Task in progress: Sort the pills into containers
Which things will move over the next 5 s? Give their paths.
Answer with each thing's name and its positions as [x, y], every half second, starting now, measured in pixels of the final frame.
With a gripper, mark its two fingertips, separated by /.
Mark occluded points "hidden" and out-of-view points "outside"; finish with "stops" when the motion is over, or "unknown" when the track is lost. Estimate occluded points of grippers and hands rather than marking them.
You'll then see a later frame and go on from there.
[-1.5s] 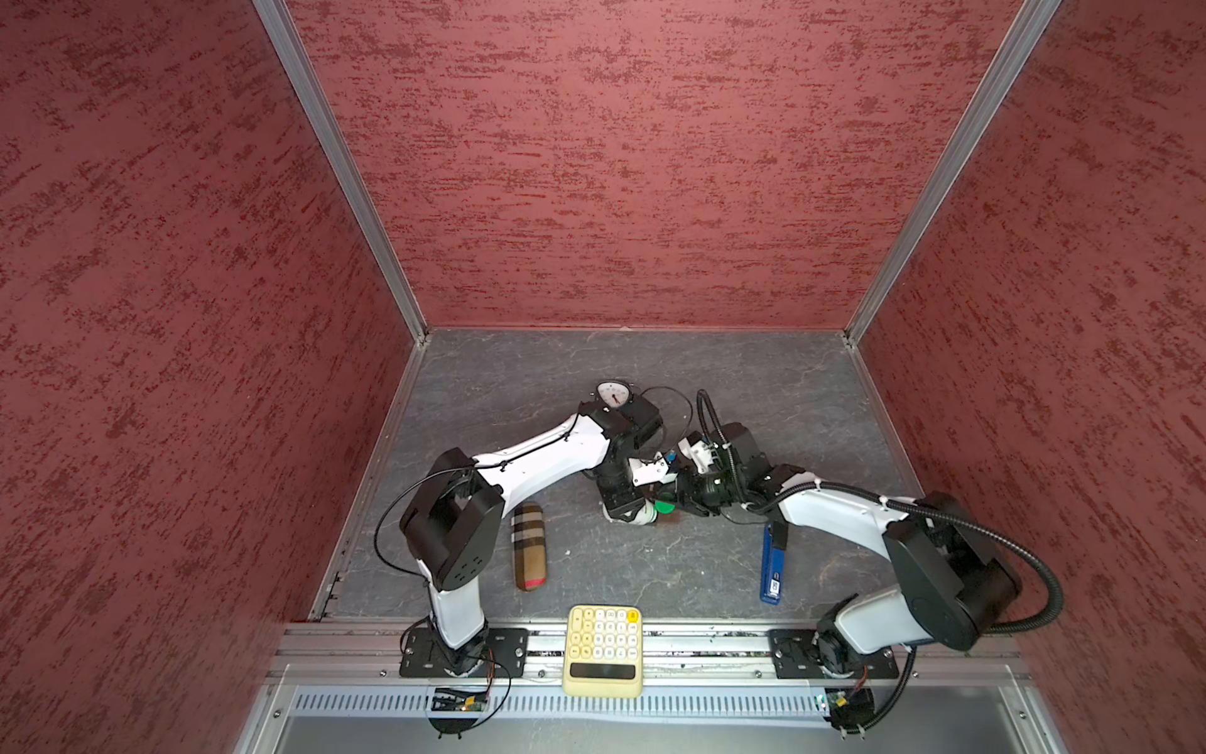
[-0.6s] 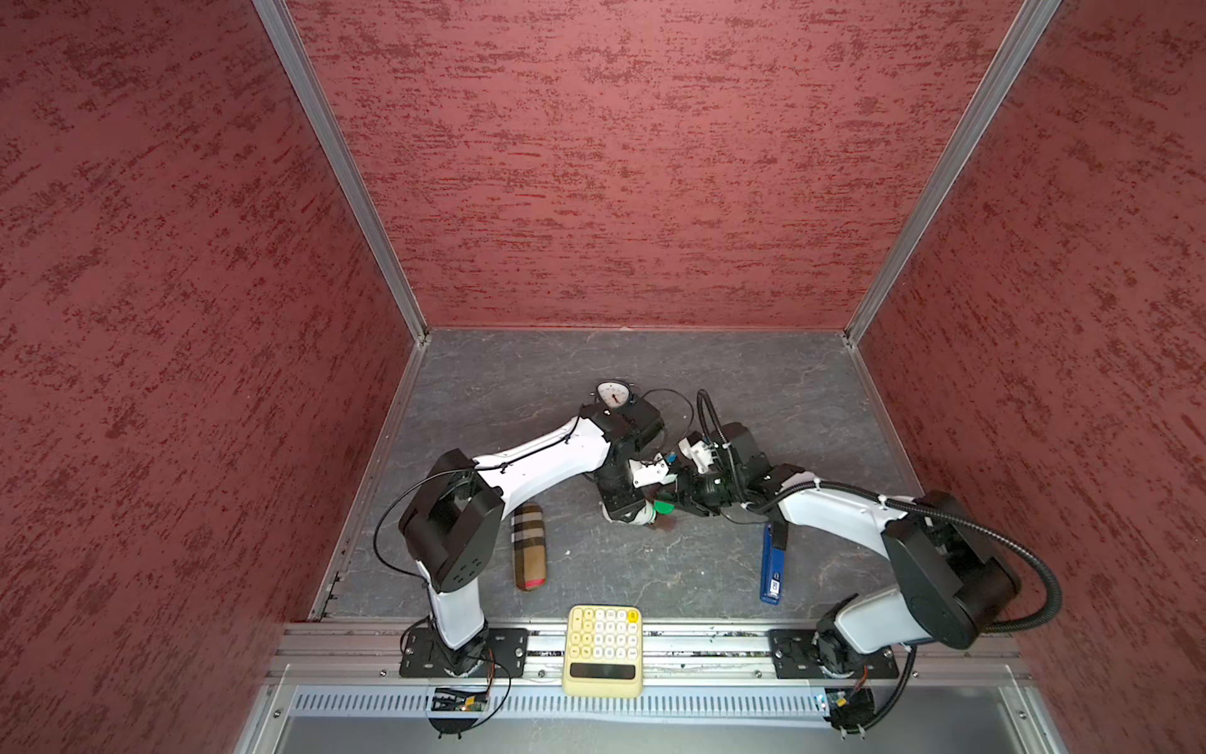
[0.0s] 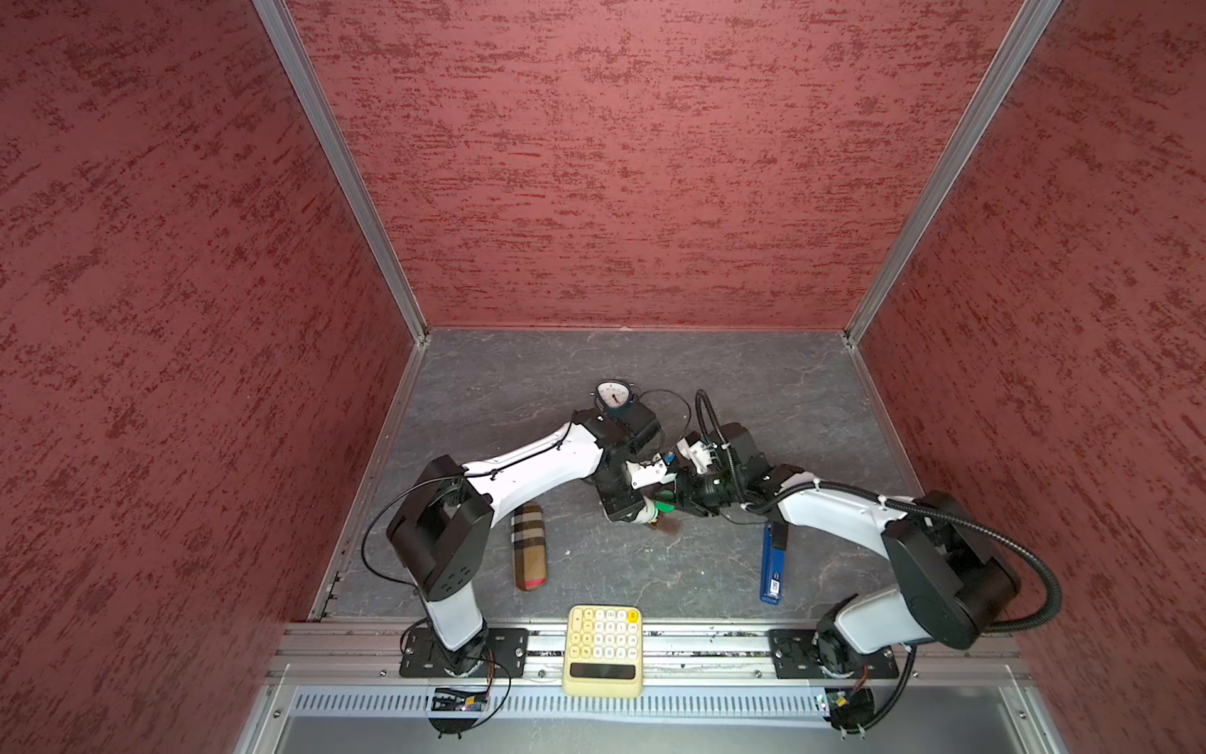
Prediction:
white pill bottle with green cap: [646, 509] [649, 507] [650, 507] [648, 510] [644, 510] [639, 483] [642, 434] [652, 413] [658, 413] [653, 412] [629, 399]
robot's left gripper: [623, 499]/[631, 519] [626, 497]/[634, 518] [625, 501]/[634, 522] [622, 506]/[631, 527] [619, 509]/[629, 530] [613, 483]/[625, 504] [618, 436]/[635, 457] [635, 417]/[652, 438] [642, 419]/[658, 439] [631, 411]/[662, 450] [531, 429]/[579, 458]
robot's right gripper: [650, 497]/[662, 503] [650, 496]/[663, 502] [651, 486]/[669, 493] [651, 475]/[673, 484] [654, 473]/[676, 481] [660, 455]/[683, 463] [679, 416]/[701, 421] [671, 410]/[692, 414] [649, 410]/[665, 411] [647, 409]/[660, 410] [623, 389]/[643, 389]

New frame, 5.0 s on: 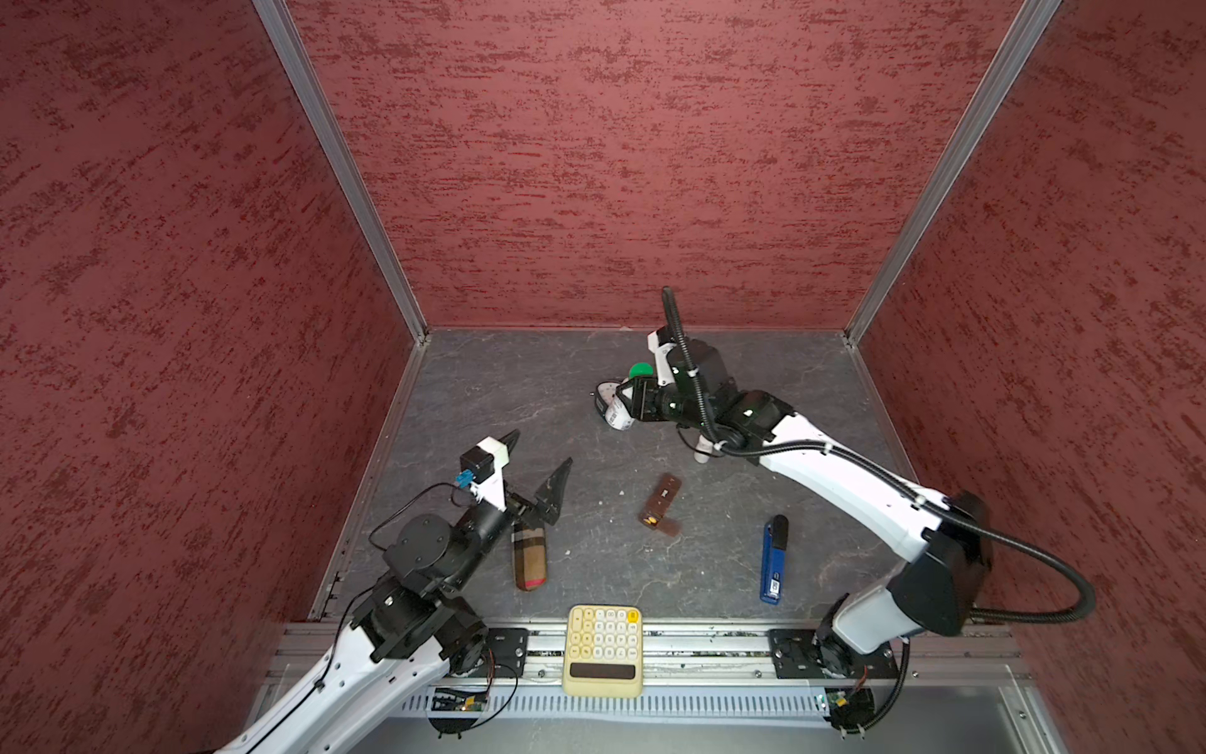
white pill bottle with green cap: [627, 398] hidden hidden hidden hidden [592, 445] stops
robot's left gripper: [523, 432]/[572, 459] [481, 455]/[531, 463] [477, 458]/[527, 465] [477, 458]/[527, 465] [477, 458]/[527, 465] [471, 463]/[521, 468] [476, 466]/[521, 469] [520, 428]/[543, 419] [554, 434]/[566, 424] [566, 440]/[575, 431] [573, 435]/[582, 427]
robot's right gripper: [619, 390]/[640, 391] [583, 423]/[605, 421] [581, 430]/[603, 428] [580, 433]/[602, 431] [574, 437]/[609, 434] [569, 434]/[613, 432] [565, 411]/[609, 412] [598, 403]/[629, 410] [596, 419]/[619, 427] [591, 423]/[611, 430] [596, 425]/[607, 430]

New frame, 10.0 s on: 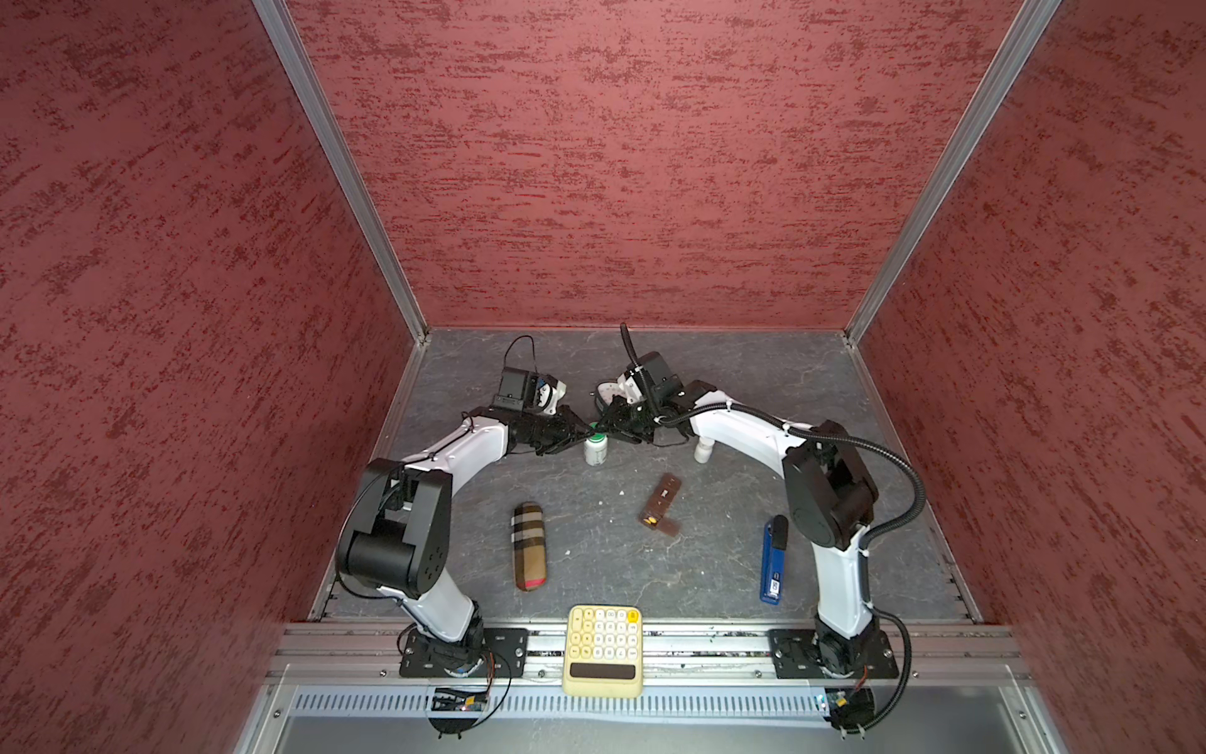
robot's left gripper: [587, 438]/[594, 433] [582, 442]/[595, 435] [582, 444]/[595, 436] [574, 438]/[592, 428] [587, 449]/[603, 446] [619, 511]/[636, 510] [613, 495]/[628, 493] [610, 497]/[625, 494] [612, 506]/[627, 503] stops
robot's right gripper: [596, 430]/[606, 434] [597, 429]/[613, 435] [593, 424]/[610, 431] [592, 415]/[614, 422] [665, 440]/[676, 445] [705, 540]/[710, 542] [684, 539]/[688, 541] [652, 510]/[665, 516] [644, 510]/[662, 519] [633, 498]/[653, 508] [634, 500]/[652, 509]

